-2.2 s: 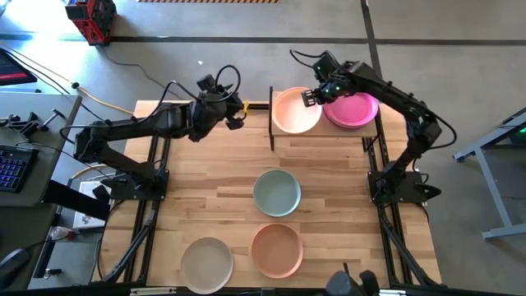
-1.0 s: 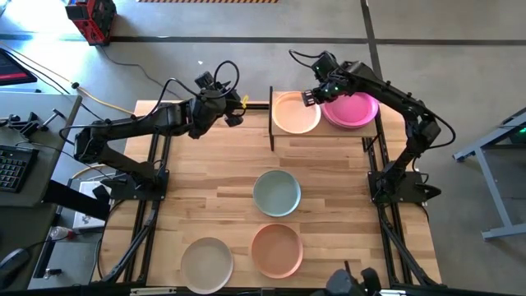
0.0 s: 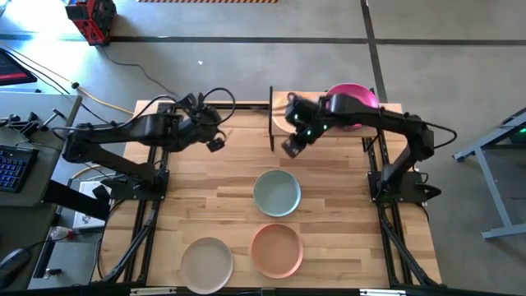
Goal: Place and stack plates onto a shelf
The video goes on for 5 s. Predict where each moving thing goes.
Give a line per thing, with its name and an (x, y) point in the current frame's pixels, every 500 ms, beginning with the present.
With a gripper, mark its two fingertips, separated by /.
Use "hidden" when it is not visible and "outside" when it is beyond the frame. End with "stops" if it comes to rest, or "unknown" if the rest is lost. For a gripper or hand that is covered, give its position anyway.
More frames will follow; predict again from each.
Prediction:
pale green plate: (276, 193) (276, 193) (276, 193) (276, 193) (276, 193) (276, 193) (277, 192) (279, 192) (283, 166) (289, 139) (296, 112)
robot's left gripper: (215, 108)/(219, 116) (218, 148)/(221, 155) (214, 175)/(217, 182) (211, 185)/(213, 192) (211, 186)/(213, 194) (211, 185)/(213, 192) (212, 184)/(214, 191) (211, 184)/(213, 191) (211, 184)/(213, 191) (213, 177)/(215, 184) (215, 160)/(218, 167)
robot's right gripper: (291, 146)/(294, 144) (281, 183)/(283, 180) (279, 219)/(280, 214) (278, 218)/(278, 214) (281, 217)/(281, 213) (283, 217)/(283, 213) (282, 215)/(282, 214) (281, 210)/(281, 210) (285, 188)/(285, 188) (291, 136)/(291, 136) (298, 126)/(298, 126)

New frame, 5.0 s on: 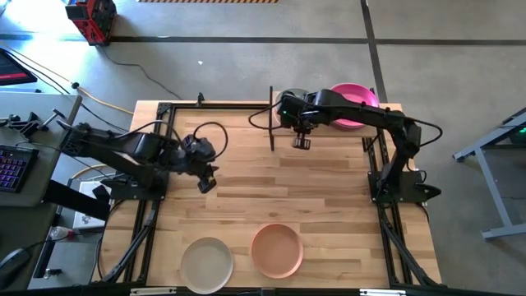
beige-grey plate: (206, 265) (206, 265) (206, 265) (206, 265) (206, 265) (206, 265) (206, 265) (206, 265) (206, 266) (212, 252) (224, 227)
robot's left gripper: (215, 160)/(218, 167) (214, 149)/(218, 155) (214, 147)/(218, 153) (215, 160)/(218, 166) (213, 191)/(214, 198) (208, 223)/(208, 231) (207, 234)/(206, 241) (209, 234)/(208, 241) (210, 236)/(210, 241) (211, 239)/(211, 239) (217, 216)/(217, 216)
robot's right gripper: (298, 126)/(298, 126) (298, 125)/(298, 125) (298, 127)/(298, 123) (299, 131)/(300, 126) (293, 165)/(294, 160) (292, 189)/(294, 184) (295, 200)/(296, 194) (295, 203)/(297, 197) (295, 203)/(297, 197) (295, 203)/(297, 197) (292, 193)/(294, 188)

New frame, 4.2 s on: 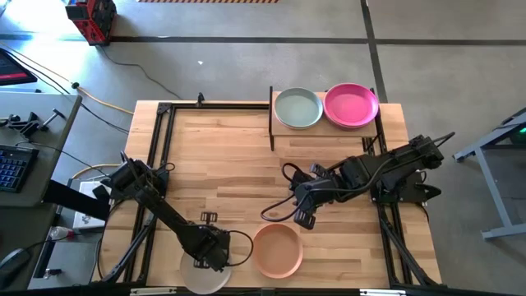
beige-grey plate: (205, 266) (217, 242) (228, 218) (235, 183) (240, 150) (244, 131) (250, 124) (253, 123) (260, 122) (280, 100) (296, 93)
robot's left gripper: (211, 238)/(210, 239) (212, 234)/(212, 234) (220, 201)/(220, 201) (221, 157)/(221, 157) (219, 130)/(219, 130) (222, 114)/(222, 114) (229, 108)/(229, 108) (230, 107)/(231, 108) (236, 103)/(240, 107) (234, 85)/(239, 90) (234, 86)/(239, 90)
robot's right gripper: (295, 203)/(297, 197) (294, 200)/(296, 194) (291, 188)/(293, 183) (285, 156)/(288, 151) (277, 129)/(281, 124) (271, 120)/(275, 116) (271, 116)/(274, 112) (274, 111)/(274, 111) (278, 110)/(278, 110) (300, 86)/(300, 86) (315, 83)/(315, 83)

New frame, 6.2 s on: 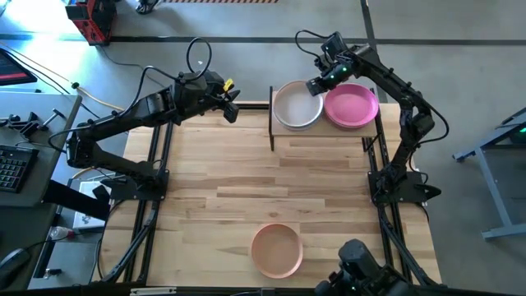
terracotta plate: (277, 251) (277, 251) (277, 251) (277, 251) (277, 251) (277, 251) (276, 250) (273, 247) (269, 241) (266, 218) (266, 170)
robot's left gripper: (234, 86)/(239, 91) (233, 85)/(238, 90) (236, 116)/(240, 121) (242, 156)/(245, 162) (247, 194)/(250, 200) (256, 219)/(258, 224) (258, 229)/(261, 234) (259, 228)/(261, 232) (260, 227)/(260, 227) (258, 195)/(258, 195) (253, 147)/(253, 147)
robot's right gripper: (313, 91)/(314, 91) (313, 91)/(318, 89) (307, 117)/(311, 114) (300, 150)/(305, 146) (300, 174)/(306, 170) (302, 186)/(308, 182) (303, 189)/(308, 184) (304, 191)/(310, 186) (307, 189)/(312, 185) (306, 183)/(312, 178) (302, 157)/(307, 153)

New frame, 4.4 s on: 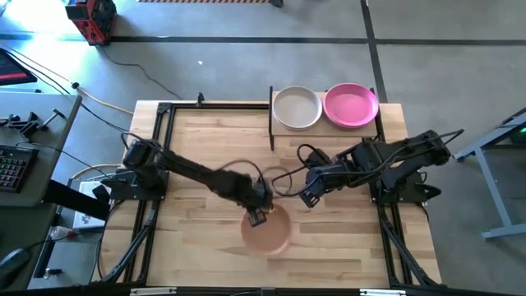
terracotta plate: (266, 229) (266, 177) (266, 145) (275, 137) (278, 133) (281, 127) (292, 112) (298, 100) (297, 103) stops
robot's left gripper: (259, 204)/(259, 205) (254, 156)/(254, 156) (249, 126)/(249, 126) (257, 116)/(257, 116) (258, 110)/(259, 111) (262, 109)/(265, 113) (256, 91)/(260, 96) (253, 92)/(257, 97) (251, 95)/(255, 99) stops
robot's right gripper: (307, 186)/(312, 181) (302, 164)/(308, 159) (292, 136)/(297, 132) (294, 123)/(299, 120) (296, 118)/(297, 118) (299, 113)/(299, 113) (312, 97)/(312, 97) (316, 91)/(316, 91) (315, 94)/(315, 94) (316, 93)/(317, 92) (314, 92)/(318, 90)

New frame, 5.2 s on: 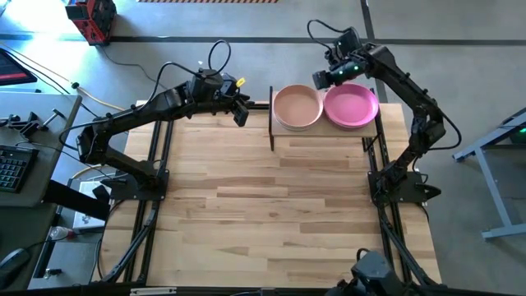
robot's left gripper: (249, 98)/(253, 103) (232, 98)/(236, 102) (207, 116)/(210, 120) (201, 132)/(203, 137) (207, 142)/(208, 147) (210, 148)/(211, 152) (209, 149)/(211, 153) (209, 148)/(211, 153) (207, 148)/(208, 153) stops
robot's right gripper: (315, 85)/(320, 84) (310, 98)/(313, 95) (307, 127)/(309, 123) (313, 149)/(313, 145) (321, 164)/(321, 159) (323, 171)/(322, 166) (323, 173)/(323, 169) (323, 174)/(323, 169) (326, 170)/(325, 165) (332, 166)/(331, 161) (332, 166)/(330, 161)

